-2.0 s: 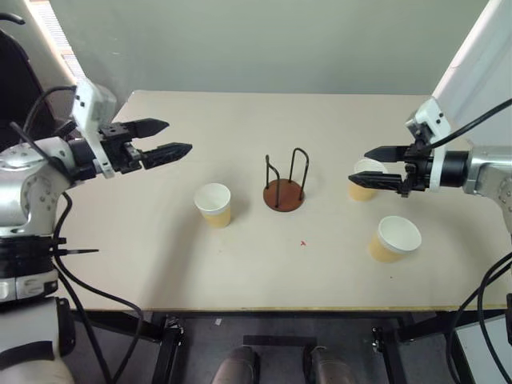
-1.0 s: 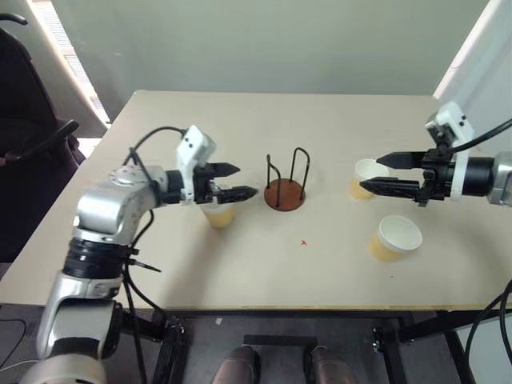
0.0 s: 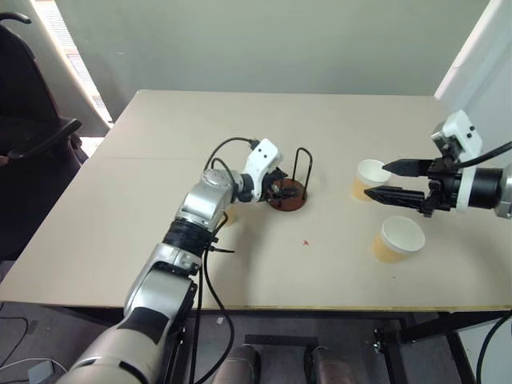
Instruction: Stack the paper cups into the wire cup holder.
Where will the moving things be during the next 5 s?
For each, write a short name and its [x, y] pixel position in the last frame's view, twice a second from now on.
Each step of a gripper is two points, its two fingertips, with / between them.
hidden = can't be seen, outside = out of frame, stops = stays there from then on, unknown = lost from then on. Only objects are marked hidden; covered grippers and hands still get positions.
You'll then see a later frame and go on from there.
wire cup holder with wooden base: [286, 184] [293, 186] [307, 219] [307, 229] stops
yellow and white paper cup: [368, 179] [368, 179] [368, 179] [368, 179] [368, 179] [368, 179] [368, 179] [374, 168] [330, 169] [322, 190] [313, 211]
left gripper: [288, 175]/[300, 191] [297, 180]/[299, 183] [308, 212]/[310, 215] [305, 226]/[308, 244] [267, 195]/[276, 230] [240, 156]/[254, 187] [238, 157]/[254, 189] [238, 164]/[253, 196] [254, 176]/[264, 210] [244, 179]/[254, 215] [230, 184]/[238, 221]
right gripper: [382, 167]/[363, 191] [385, 169]/[367, 194] [402, 178]/[388, 208] [390, 174]/[376, 206] [375, 156]/[362, 186] [369, 162]/[361, 193] [367, 176]/[363, 201] [375, 169]/[370, 178] [340, 176]/[334, 190] [335, 170]/[331, 190] [331, 158]/[328, 186]

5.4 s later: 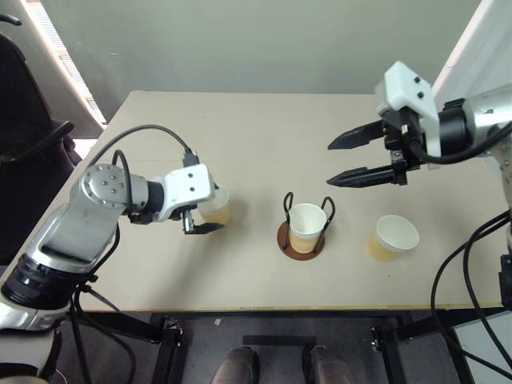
wire cup holder with wooden base: [307, 229] [307, 229] [307, 229] [307, 229] [307, 229] [308, 229] [311, 233] [315, 237] stops
yellow and white paper cup: [306, 227] [306, 227] [306, 227] [309, 227] [310, 227] [310, 228] [314, 231] [317, 235] stops
yellow and white paper cup: [214, 205] [214, 205] [218, 204] [233, 191] [274, 171] [309, 180] [318, 200] [323, 223] [320, 228] stops
left gripper: [218, 187]/[225, 226] [218, 198]/[222, 232] [223, 210]/[226, 220] [235, 197]/[239, 205] [272, 174]/[278, 188] [306, 181]/[311, 196] [317, 201]/[318, 216] [327, 223]/[318, 238] [321, 191]/[305, 229] [284, 166]/[278, 205] [273, 170]/[271, 210]
right gripper: [327, 148]/[326, 182] [328, 152]/[325, 185] [333, 154]/[331, 188] [342, 150]/[339, 185] [362, 172]/[360, 205] [388, 210]/[388, 247] [390, 206]/[390, 245] [393, 202]/[393, 240] [398, 208]/[393, 242] [400, 231]/[397, 262] [391, 244]/[388, 257]

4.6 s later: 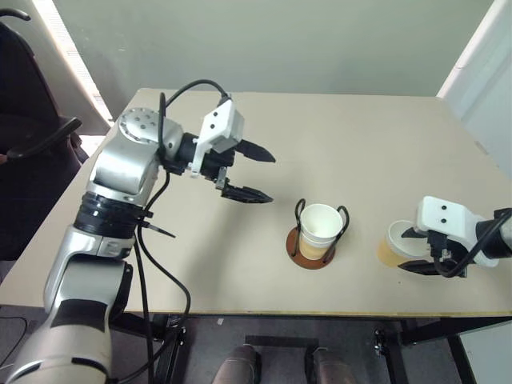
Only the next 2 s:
yellow and white paper cup: [403, 243] [394, 240] [377, 163] [344, 191] [322, 210]
left gripper: [276, 161]/[273, 200] [272, 173]/[270, 212] [269, 174]/[266, 214] [271, 175]/[268, 215] [274, 174]/[270, 214]
right gripper: [401, 236]/[398, 266] [389, 246]/[386, 254] [377, 174]/[370, 186] [347, 202]/[344, 212] [325, 220]/[326, 232]

